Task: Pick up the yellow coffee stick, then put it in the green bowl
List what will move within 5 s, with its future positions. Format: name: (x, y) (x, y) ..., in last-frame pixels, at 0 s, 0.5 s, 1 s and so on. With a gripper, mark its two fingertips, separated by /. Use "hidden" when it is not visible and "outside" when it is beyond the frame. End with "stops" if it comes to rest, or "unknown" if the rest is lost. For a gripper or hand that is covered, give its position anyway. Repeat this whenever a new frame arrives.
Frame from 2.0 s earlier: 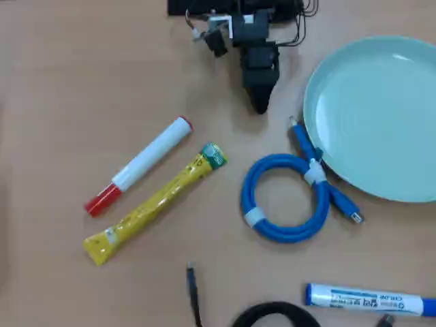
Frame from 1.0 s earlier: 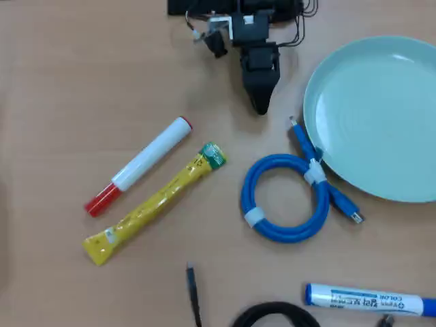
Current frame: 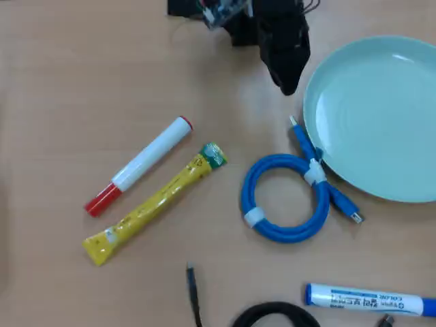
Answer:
gripper: (292, 100)/(287, 94) (273, 92)/(270, 84) (240, 124)/(231, 115) (220, 153)/(208, 144) (204, 174)/(192, 165) (205, 190)/(179, 171) (206, 200)/(172, 174) (207, 196)/(174, 170) (209, 202)/(175, 174) (194, 195)/(176, 178) (182, 187)/(178, 182)

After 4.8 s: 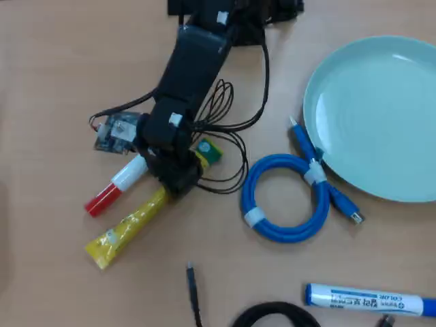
yellow coffee stick: (154, 203) (155, 200) (181, 193) (248, 138) (316, 84) (372, 47) (384, 80) (396, 112) (398, 117) (399, 121) (400, 123)
gripper: (182, 186)/(178, 182) (186, 187)/(183, 183) (210, 181)/(206, 176) (239, 139)/(233, 136) (355, 68)/(347, 67) (435, 29)/(427, 28) outside (421, 107)/(415, 104) (422, 110)/(416, 107) outside/(398, 100) (420, 104)/(384, 83)

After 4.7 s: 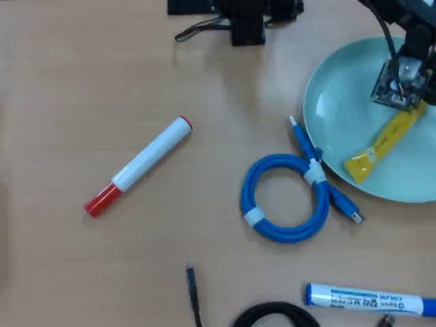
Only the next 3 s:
gripper: outside/(396, 96) (399, 84)/(389, 79) (306, 96)/(306, 96) (266, 85)/(266, 85) (256, 102)/(256, 102) (252, 106)/(252, 106) (249, 105)/(249, 105)

